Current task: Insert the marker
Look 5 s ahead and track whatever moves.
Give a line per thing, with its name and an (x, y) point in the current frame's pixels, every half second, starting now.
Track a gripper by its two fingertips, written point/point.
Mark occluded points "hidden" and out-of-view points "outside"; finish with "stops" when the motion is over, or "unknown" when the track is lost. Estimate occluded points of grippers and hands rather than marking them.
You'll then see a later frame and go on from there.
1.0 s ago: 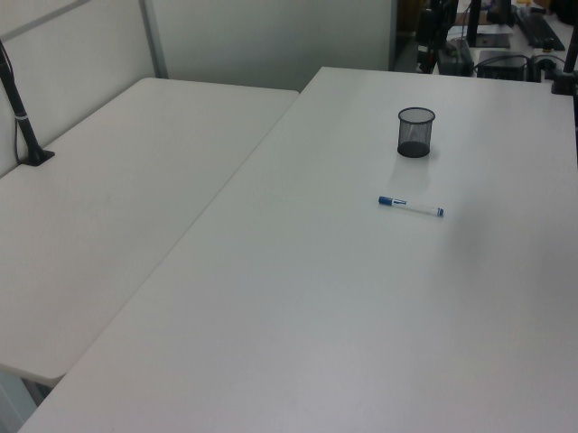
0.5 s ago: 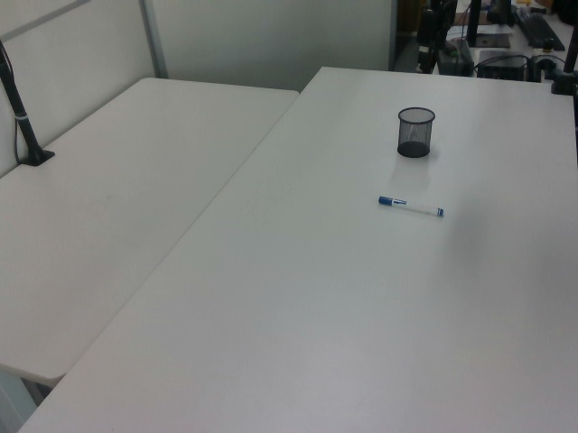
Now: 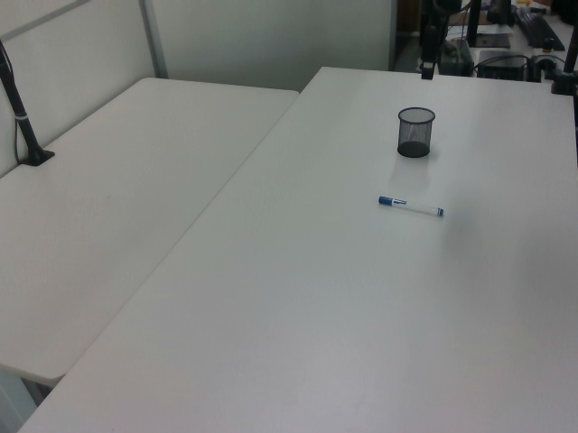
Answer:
white marker with blue cap: (411, 207) (411, 207) (411, 207) (411, 207) (410, 203) (407, 173) (410, 100) (406, 81) (404, 106) (410, 117) (412, 122)
gripper: (433, 63)/(426, 78) (408, 115)/(401, 135) (393, 160)/(380, 181) (392, 188)/(380, 205) (389, 201)/(386, 205) (383, 169)/(380, 173) (394, 80)/(390, 83) (390, 67)/(387, 69) (388, 91)/(385, 94) (396, 97)/(390, 103) (408, 75)/(392, 90)

